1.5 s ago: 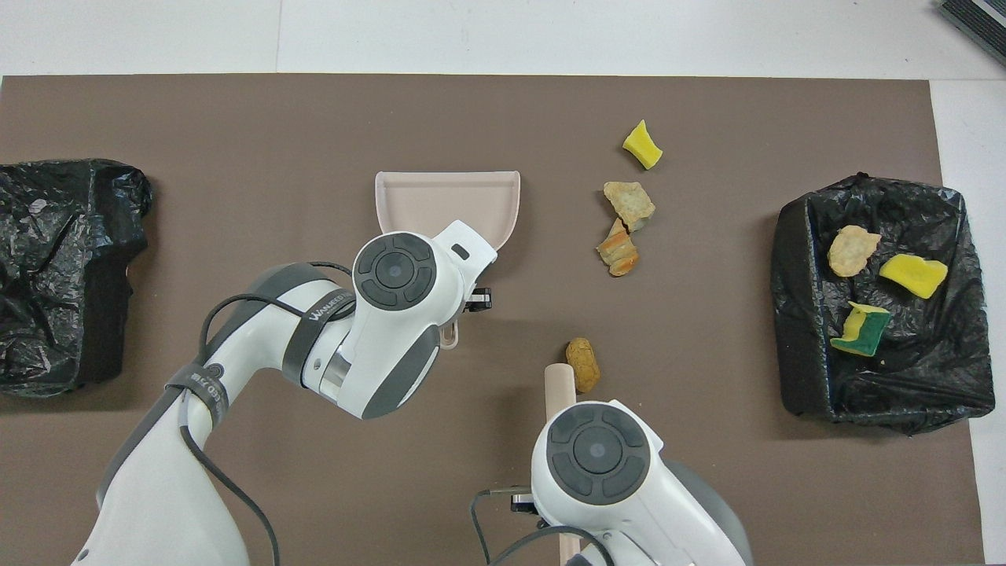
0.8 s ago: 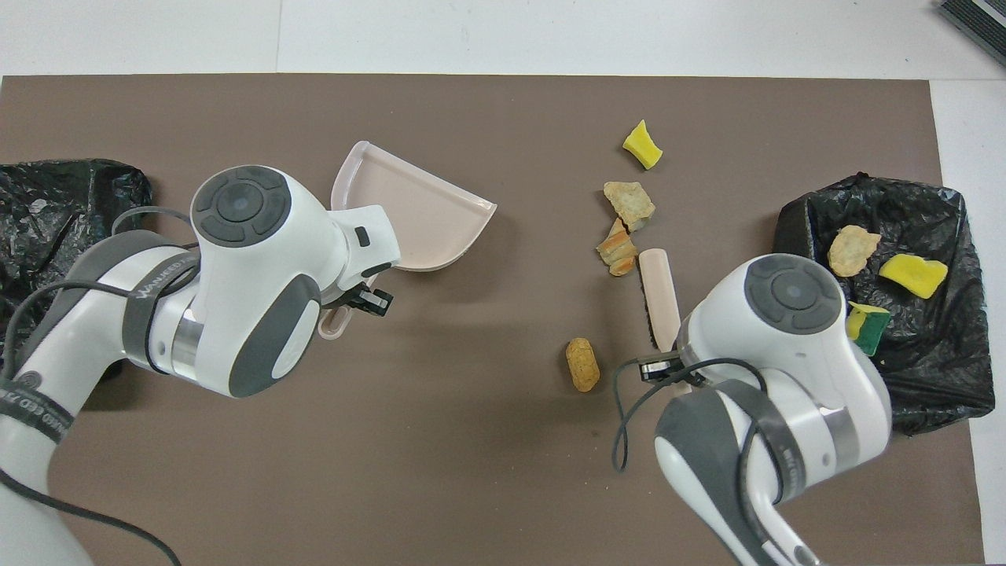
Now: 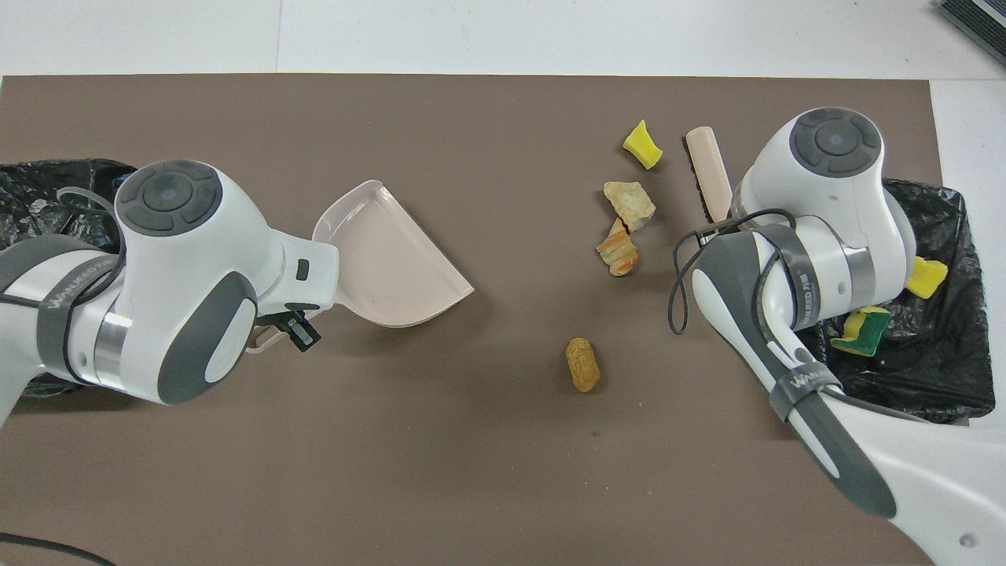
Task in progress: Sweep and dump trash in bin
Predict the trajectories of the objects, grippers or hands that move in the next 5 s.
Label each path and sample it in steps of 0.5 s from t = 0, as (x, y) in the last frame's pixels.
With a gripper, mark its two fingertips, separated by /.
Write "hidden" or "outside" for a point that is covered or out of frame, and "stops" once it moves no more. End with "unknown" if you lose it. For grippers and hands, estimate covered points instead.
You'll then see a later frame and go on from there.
beige dustpan: (379, 266) (386, 280) (393, 294) (394, 294) (384, 294) stops
beige hand brush: (725, 217) (707, 203) (689, 189) (649, 212) (581, 251) (505, 301) (502, 334) (518, 363) (564, 387) (606, 437) (607, 452)
yellow-green sponge piece: (641, 145) (641, 145) (641, 145) (604, 163) (535, 202) (459, 254) (438, 277) (431, 291) (429, 294) (430, 297) (432, 305)
pale bread chunk: (629, 203) (629, 203) (629, 203) (608, 209) (544, 245) (480, 293) (471, 305) stops
robot's left gripper: (301, 329)/(287, 314) (305, 342)/(293, 326) (314, 350)/(302, 334) (309, 341)/(301, 324) (295, 333)/(288, 315) (293, 333)/(286, 315) (292, 332)/(286, 314) (291, 331)/(285, 313) (291, 330)/(285, 312) (292, 332)/(286, 314) (291, 324)/(288, 305)
robot's right gripper: (741, 241)/(725, 245) (725, 201)/(709, 206) (704, 210)/(689, 215) (667, 237)/(653, 242) (598, 275)/(584, 281) (520, 329)/(505, 334) (468, 375)/(452, 380) (516, 398)/(498, 400) (571, 412)/(554, 407) (606, 466)/(588, 461) (612, 490)/(595, 485)

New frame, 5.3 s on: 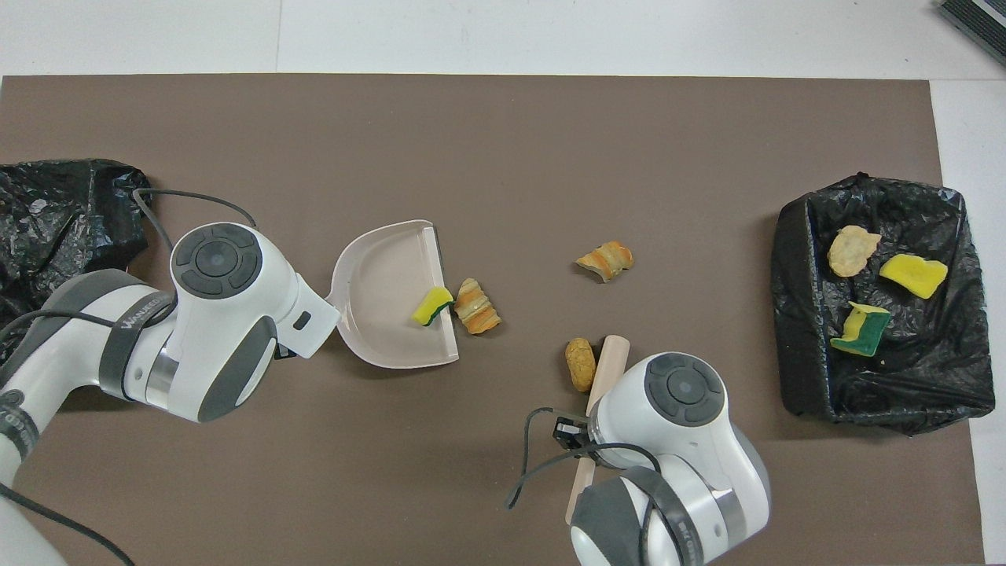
beige hand brush: (596, 426) (541, 361) (548, 337) (647, 327) (703, 327) (692, 326) (627, 333) (545, 342) (472, 338) (426, 329) (436, 329)
yellow-green sponge piece: (432, 305) (432, 305) (432, 305) (432, 305) (432, 305) (432, 305) (432, 305) (425, 306) (394, 303) (352, 303) (348, 302)
pale bread chunk: (476, 307) (476, 307) (476, 307) (476, 307) (476, 307) (476, 307) (476, 307) (461, 309) (417, 306) (379, 300) (375, 300)
striped croissant piece: (605, 259) (605, 259) hidden (605, 259) (605, 259) (605, 259) (570, 277) (515, 296) (451, 295) (410, 280) (405, 279)
brown nugget: (582, 365) (524, 312) (513, 305) (512, 305) (512, 305) (512, 305) (512, 305) (495, 313) (461, 329) hidden hidden
robot's right gripper: (596, 457)/(580, 451) (540, 388)/(525, 382) (546, 368)/(531, 362) (662, 355)/(645, 353) (717, 355)/(701, 356) (708, 353)/(693, 354) (643, 359)/(628, 360) (553, 374)/(537, 374) (482, 369)/(466, 367) (421, 360)/(406, 357) (434, 361)/(419, 357)

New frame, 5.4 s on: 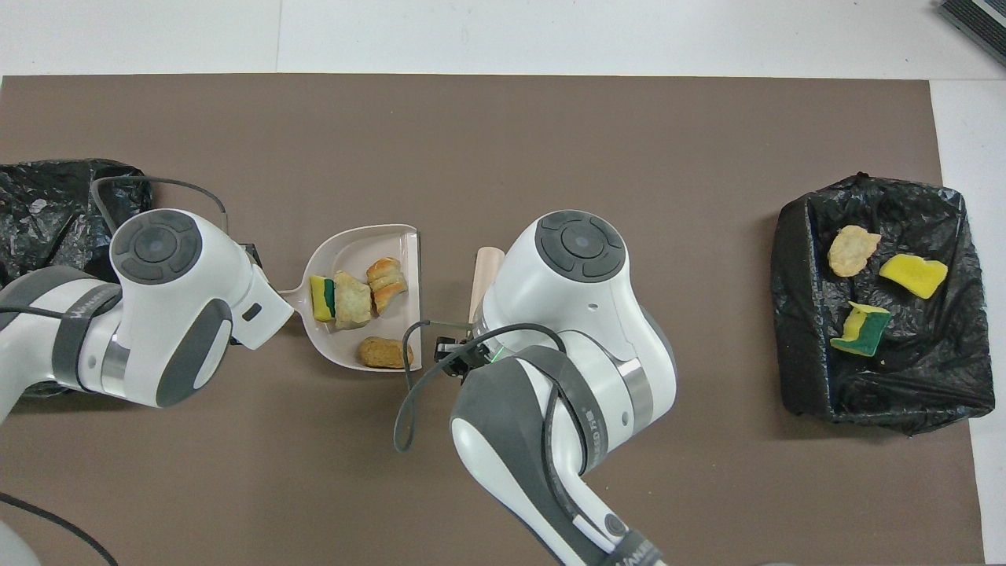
beige dustpan: (352, 297) (284, 283) (179, 265) (50, 247) (0, 242) hidden hidden hidden hidden (3, 220) (69, 207)
beige hand brush: (476, 346) (471, 428) (470, 483) (475, 488) (478, 477) stops
yellow-green sponge piece: (324, 297) (252, 279) (145, 263) (50, 253) hidden hidden hidden hidden hidden hidden hidden
pale bread chunk: (352, 300) (281, 284) (179, 268) (90, 256) hidden hidden hidden (1, 282) (0, 283) hidden (0, 283)
striped croissant piece: (385, 281) (321, 270) (223, 251) (88, 231) (14, 226) hidden (29, 248) (31, 251) (30, 250) hidden (30, 250)
brown nugget: (385, 352) (310, 342) (212, 328) (89, 314) (20, 311) hidden (19, 323) (49, 322) stops
robot's left gripper: (256, 309)/(256, 290) (177, 282)/(180, 263) (75, 267)/(78, 246) outside outside outside outside outside outside outside outside
robot's right gripper: (486, 384)/(469, 381) (502, 479)/(483, 480) (479, 534)/(462, 535) (482, 531)/(466, 532) (491, 511)/(471, 511) (517, 454)/(454, 455) (570, 372)/(503, 380) (670, 285)/(599, 302) (796, 235)/(723, 256) (915, 235)/(842, 264) (946, 232)/(865, 255)

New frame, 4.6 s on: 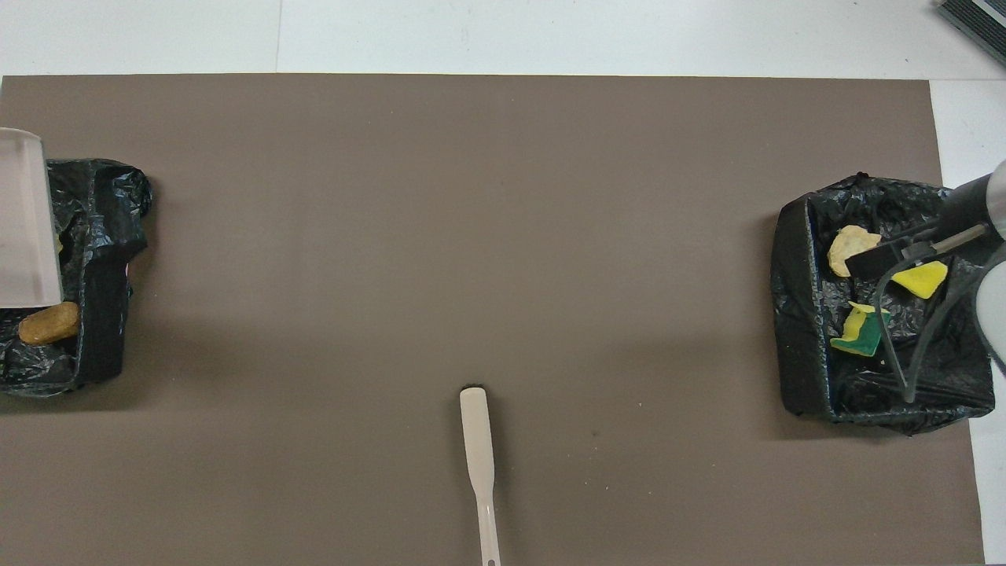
beige dustpan: (3, 220) (78, 205) (228, 192) (333, 192) (405, 196) (452, 206) (474, 210) stops
robot's left gripper: outside outside (144, 257)/(129, 238) (279, 278)/(261, 266) (393, 286)/(373, 282) (451, 289)/(431, 288) (487, 289)/(468, 289) (485, 280)/(467, 281) (480, 267)/(433, 272) (360, 225)/(294, 233) (199, 266)/(120, 264)
robot's right gripper: (927, 237)/(854, 265) (946, 233)/(864, 253) (970, 264)/(881, 265) (986, 268)/(896, 266) (999, 274)/(904, 268) (992, 282)/(899, 274) (1002, 282)/(909, 274) outside/(915, 273) (985, 281)/(892, 274) (969, 271)/(879, 264) (977, 269)/(886, 262)

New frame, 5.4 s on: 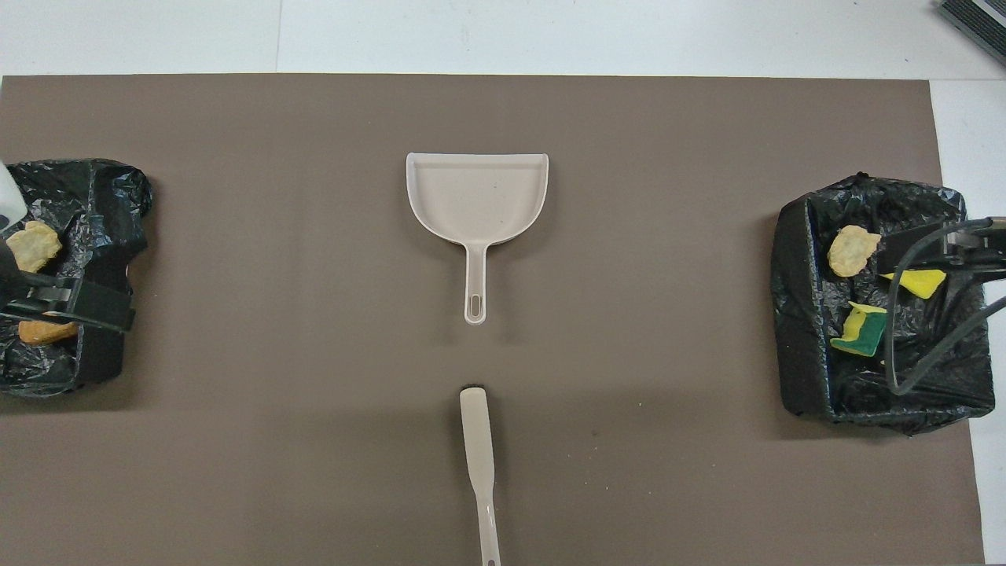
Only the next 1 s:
robot's left gripper: (122, 319)/(29, 310) (102, 324)/(8, 318) (86, 307)/outside

